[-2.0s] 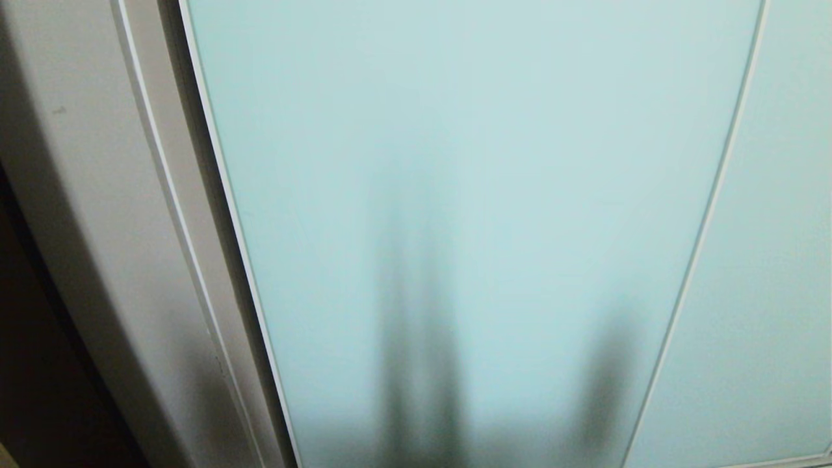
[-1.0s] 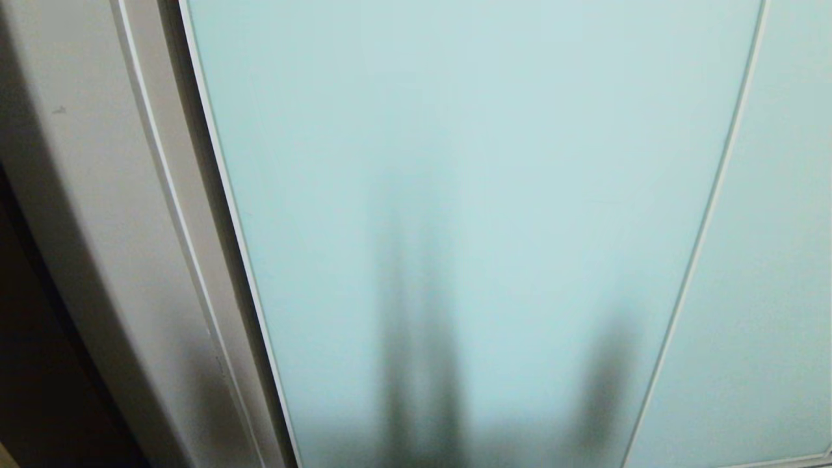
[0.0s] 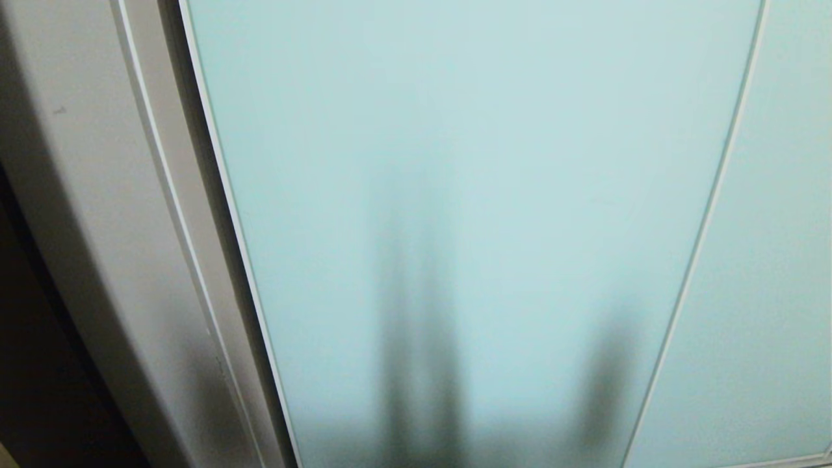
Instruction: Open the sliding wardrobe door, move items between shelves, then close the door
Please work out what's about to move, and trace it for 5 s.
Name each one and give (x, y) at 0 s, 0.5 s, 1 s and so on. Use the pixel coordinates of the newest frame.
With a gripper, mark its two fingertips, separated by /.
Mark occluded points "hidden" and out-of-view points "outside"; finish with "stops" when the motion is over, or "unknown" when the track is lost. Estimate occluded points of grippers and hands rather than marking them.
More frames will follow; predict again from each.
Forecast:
robot's left gripper: outside outside outside (3, 163)/(5, 163) (70, 168)/(72, 168) (106, 186)/(108, 186) (136, 193)/(137, 192) (156, 197)/(157, 197) (174, 205)/(175, 205) (186, 202)/(187, 202) (198, 200)/(199, 200)

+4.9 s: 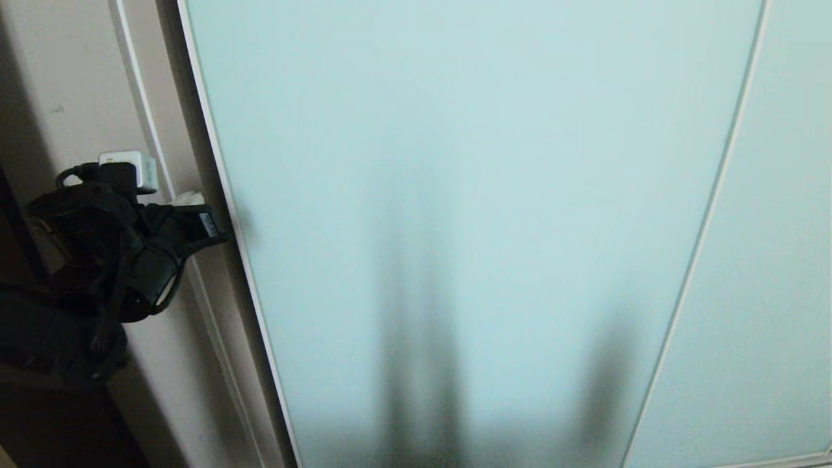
light blue sliding wardrobe door: (530, 226) (530, 226) (531, 226) (536, 226) (547, 227) (575, 228) (604, 231) (630, 232) (650, 235) (668, 237) (683, 240)
robot's left gripper: (193, 197)/(194, 197) (208, 202)/(209, 202) (215, 202)/(216, 202) (224, 202)/(225, 202) (250, 201)/(251, 201) (298, 202)/(299, 202) (338, 205)/(339, 205) (275, 195)/(276, 195) (116, 183)/(117, 183) outside outside

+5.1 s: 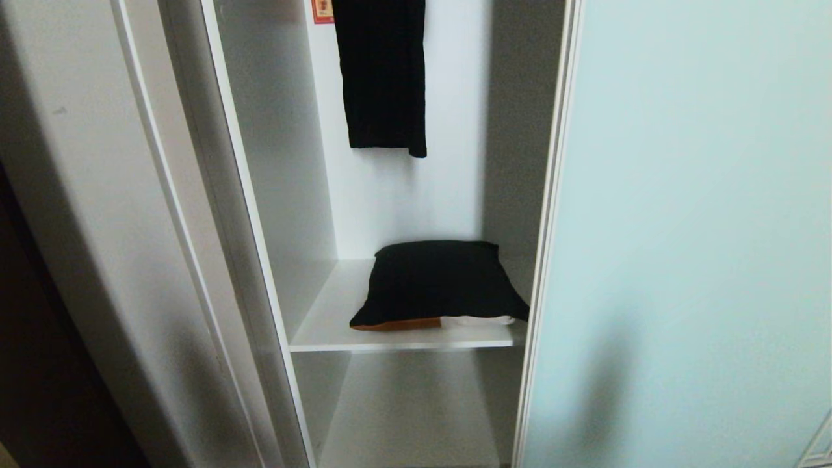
light blue sliding wardrobe door: (686, 241) (699, 243) (708, 246) (717, 249) (722, 250) stops
robot's right gripper: outside outside outside outside outside outside outside outside (757, 234)/(758, 234) (654, 220)/(654, 220) (623, 208)/(623, 209)

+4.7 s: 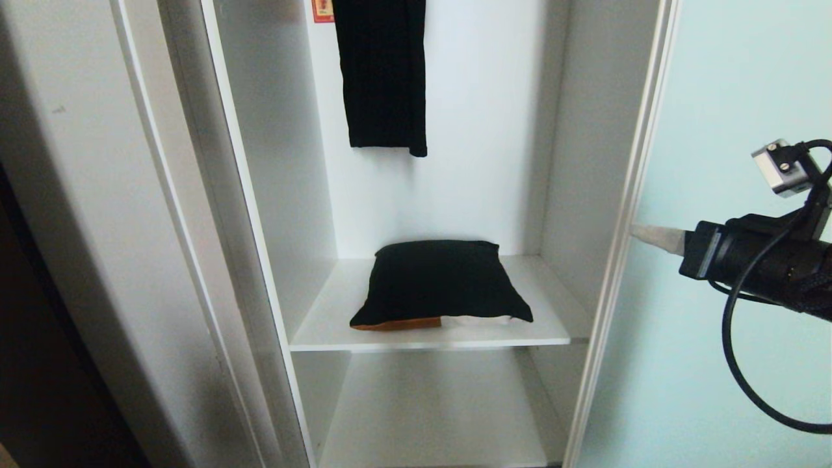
robot's right gripper: (635, 222)/(636, 223) (617, 208)/(618, 208) (607, 204)/(607, 204) (612, 200)/(613, 200) (625, 200)/(626, 200) (634, 199)/(635, 200) (646, 203)/(647, 204) (657, 203)/(658, 203) (672, 207)/(673, 207) (685, 208)/(686, 209) (698, 211)/(699, 212)

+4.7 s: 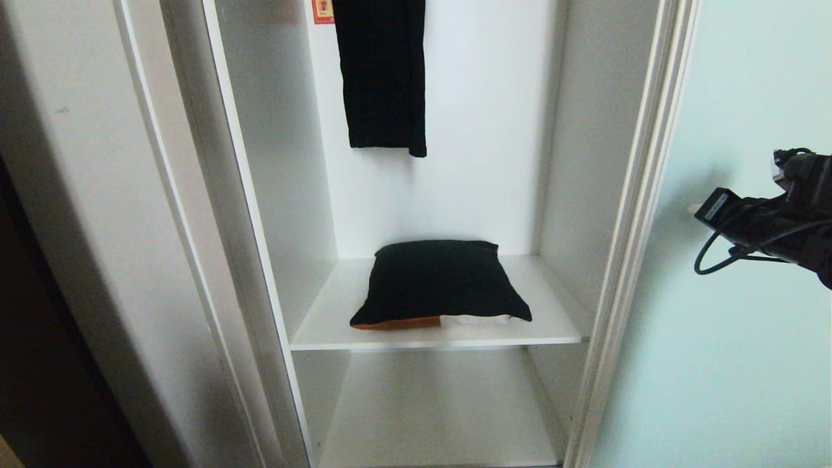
robot's right gripper: (688, 209)/(689, 209) (698, 212)/(699, 213) (698, 214)/(698, 215) (707, 217)/(708, 217) (757, 201)/(758, 201) (815, 228)/(816, 229) outside outside outside outside outside

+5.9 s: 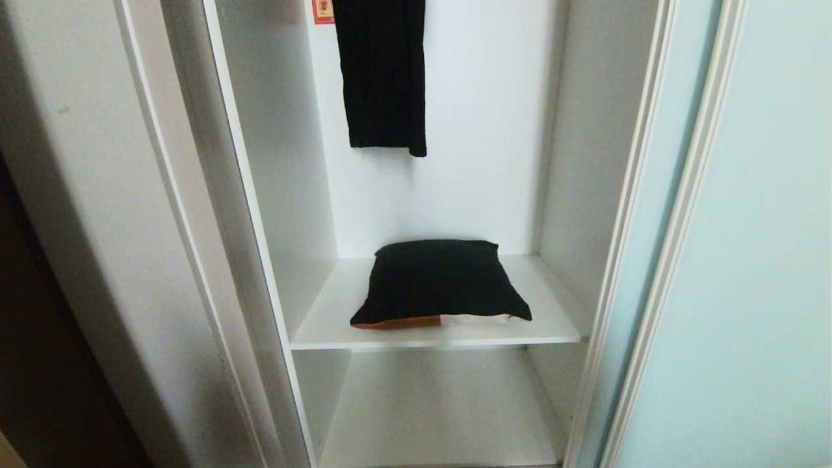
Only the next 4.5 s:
robot's right gripper: outside outside outside outside (600, 245)/(601, 245) (525, 290)/(526, 290) (519, 314)/(521, 314) (502, 313)/(527, 321) (500, 298)/(532, 310) (492, 297)/(525, 309)

